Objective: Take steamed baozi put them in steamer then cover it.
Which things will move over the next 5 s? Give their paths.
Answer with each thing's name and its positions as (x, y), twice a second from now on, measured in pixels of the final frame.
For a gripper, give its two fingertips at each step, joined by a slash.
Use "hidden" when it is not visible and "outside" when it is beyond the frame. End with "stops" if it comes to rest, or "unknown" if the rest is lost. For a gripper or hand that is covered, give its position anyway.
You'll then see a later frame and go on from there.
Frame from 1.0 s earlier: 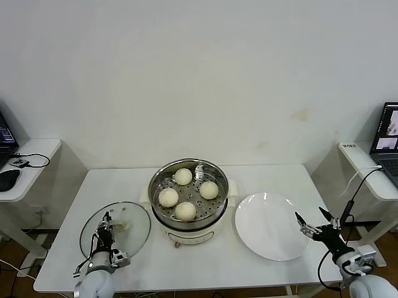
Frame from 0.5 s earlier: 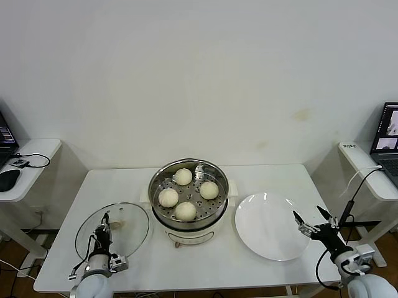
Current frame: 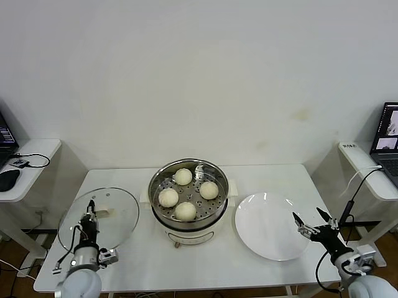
glass lid with cream handle: (98, 220) (109, 208) (120, 196) (135, 185) (166, 184) (182, 186) (186, 189) stops
robot's left gripper: (94, 201)/(95, 202) (74, 182)/(75, 183) (83, 165)/(84, 166) (128, 162)/(129, 164) (158, 160)/(159, 161) (175, 162)/(176, 163) (182, 165)/(183, 166) (186, 165)/(187, 167) (187, 166)/(187, 168) (188, 167)/(188, 168) (190, 167)/(190, 173)
robot's right gripper: (318, 209)/(296, 212) (317, 211)/(294, 214) (316, 212)/(293, 215) (314, 212)/(291, 215) (311, 213)/(289, 216) (311, 213)/(288, 216) (312, 215)/(289, 218) (312, 216)/(289, 219) stops

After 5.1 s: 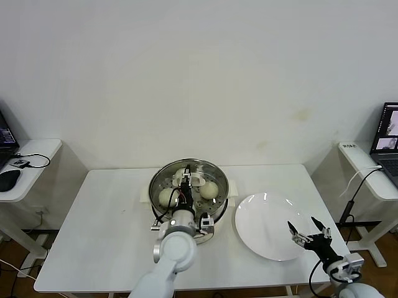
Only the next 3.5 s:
robot's left gripper: (190, 166)/(191, 174) (185, 161)/(189, 179) (182, 164)/(187, 183) (177, 167)/(182, 186) (150, 162)/(161, 181) (109, 177)/(136, 190) (93, 219)/(122, 224) (85, 229)/(115, 231)
robot's right gripper: (313, 218)/(290, 221) (313, 219)/(291, 222) (313, 219)/(290, 222) (312, 220)/(290, 223) (308, 220)/(285, 222) (302, 222)/(278, 223) (291, 225)/(267, 227) (297, 225)/(272, 225)

